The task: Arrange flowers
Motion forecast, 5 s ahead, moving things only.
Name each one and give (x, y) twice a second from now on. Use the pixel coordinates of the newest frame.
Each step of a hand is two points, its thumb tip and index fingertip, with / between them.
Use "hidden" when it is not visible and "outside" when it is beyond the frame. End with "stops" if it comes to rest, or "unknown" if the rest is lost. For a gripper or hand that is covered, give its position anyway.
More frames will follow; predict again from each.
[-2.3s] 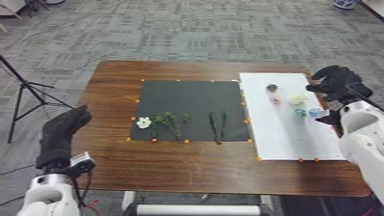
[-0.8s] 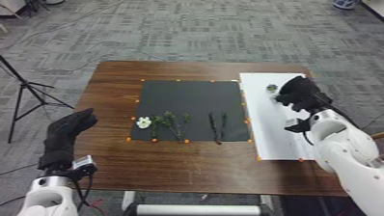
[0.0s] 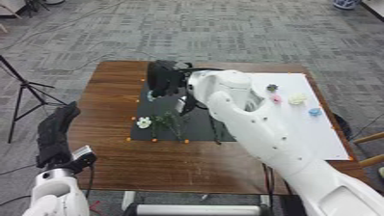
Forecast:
pale teal flower head: (152, 95) (142, 108) (146, 111) (150, 114) stops
left robot hand: (79, 112)/(75, 103) (92, 110)/(88, 101) (100, 113)/(96, 104) (100, 115)/(96, 106) (87, 117)/(83, 108) (78, 122)/(75, 113) (80, 126)/(77, 117) (85, 129)/(83, 120) (91, 132)/(88, 124) (93, 133)/(91, 124) (95, 133)/(93, 124)
right robot hand: (152, 95)/(150, 89) (143, 107)/(138, 101) (147, 111)/(142, 104) (148, 102)/(146, 90) (184, 65)/(187, 45) (256, 73)/(262, 57) (293, 102)/(301, 90) (301, 112)/(308, 103) (298, 113)/(303, 107) (299, 105)/(304, 100) (305, 108)/(311, 102)

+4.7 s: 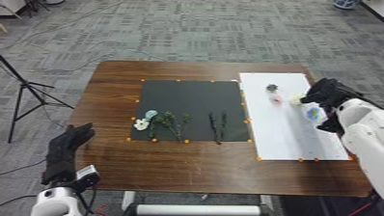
light blue flower head: (313, 114) (313, 114) (296, 114) (231, 95) (171, 97) (167, 107) (163, 116) stops
left robot hand: (94, 133)/(92, 124) (95, 133)/(93, 124) (93, 132)/(91, 124) (87, 129)/(85, 121) (95, 123)/(92, 115) (98, 122)/(96, 113) (100, 121)/(98, 112) (100, 123)/(98, 115) (100, 127)/(97, 119) (100, 128)/(98, 120) (100, 131)/(98, 122)
right robot hand: (301, 101)/(306, 95) (308, 113)/(315, 107) (291, 112)/(295, 106) (230, 94)/(232, 87) (170, 96)/(168, 88) (165, 105)/(164, 98) (164, 103)/(164, 93) (195, 91)/(198, 79) (269, 79)/(277, 64) (270, 101)/(276, 89) (274, 104)/(276, 97)

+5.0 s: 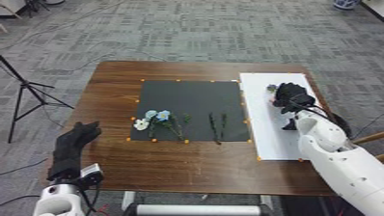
pink flower head: (275, 101) (241, 103) (208, 106) (175, 109) (178, 110) (181, 111) (184, 112) stops
large cream flower head: hidden hidden hidden (297, 99) hidden hidden hidden (297, 99) (297, 100) (295, 96) (255, 87)
right robot hand: (274, 104)/(276, 97) (242, 107)/(242, 100) (210, 109)/(208, 102) (178, 112)/(175, 105) (197, 102)/(196, 89) (217, 93)/(218, 74) (237, 83)/(239, 58) (283, 89)/(295, 69) (292, 105)/(300, 90) (291, 102)/(297, 93) (253, 93)/(258, 85)

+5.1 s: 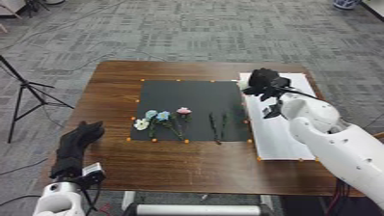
large cream flower head: (245, 85) (227, 102) (222, 102) (212, 110) (207, 123) stops
dark blue-green flower head: hidden (272, 88) (272, 88) (272, 88) (272, 88) (272, 88) (273, 87) (273, 86) (273, 85) (259, 98) (246, 111)
right robot hand: (244, 91)/(248, 83) (227, 108)/(231, 99) (223, 108)/(226, 99) (216, 112)/(216, 103) (218, 113)/(217, 104) (241, 94)/(246, 78) (259, 83)/(265, 67) (264, 84)/(269, 73) (269, 85)/(272, 79) (258, 94)/(261, 88) (248, 104)/(250, 97)

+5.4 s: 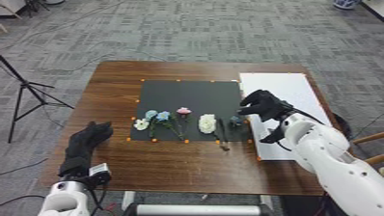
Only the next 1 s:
right robot hand: (239, 112)/(241, 104) (248, 114)/(252, 106) (258, 116)/(262, 107)

